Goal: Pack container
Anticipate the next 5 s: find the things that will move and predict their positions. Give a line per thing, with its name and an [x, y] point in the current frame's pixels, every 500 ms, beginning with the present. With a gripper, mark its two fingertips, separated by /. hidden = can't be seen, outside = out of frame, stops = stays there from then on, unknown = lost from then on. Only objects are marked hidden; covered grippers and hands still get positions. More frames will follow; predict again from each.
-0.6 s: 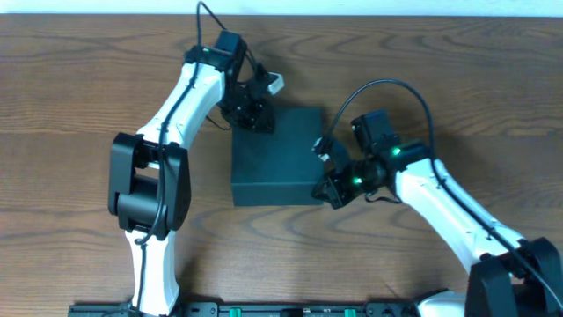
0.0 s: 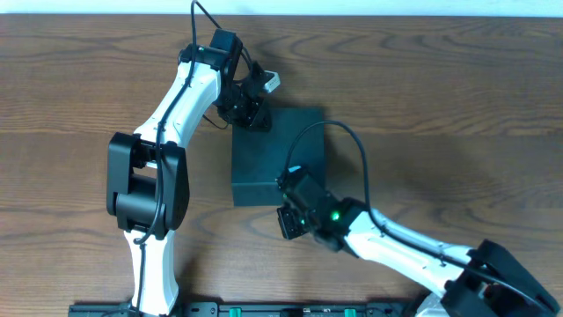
robot's left gripper: [268, 128]/[269, 129] [269, 128]/[269, 129] [268, 128]/[269, 128] [235, 103]/[236, 103] [155, 70]/[187, 80] [146, 72]/[192, 84] [143, 72]/[189, 84] [116, 100]/[167, 107] [88, 132]/[148, 137] [99, 197]/[150, 186] [111, 209]/[156, 196]
robot's right gripper: [286, 215]/[286, 215] [290, 194]/[290, 194] [291, 180]/[291, 180] [384, 154]/[384, 154] [396, 153]/[440, 155] [389, 172]/[433, 175] stops

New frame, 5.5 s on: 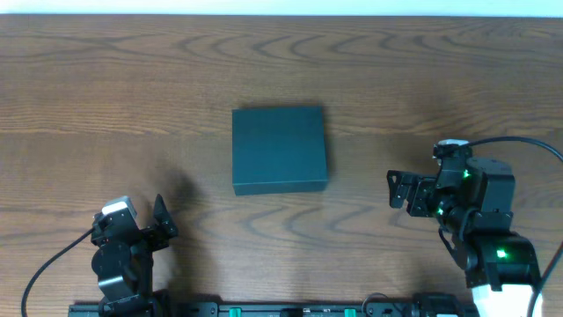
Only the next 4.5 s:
robot's right gripper: [389, 173]/[433, 175] [389, 173]/[433, 175] [389, 173]/[433, 175] [396, 176]/[443, 178] [386, 202]/[432, 194] [380, 209]/[424, 202] stops

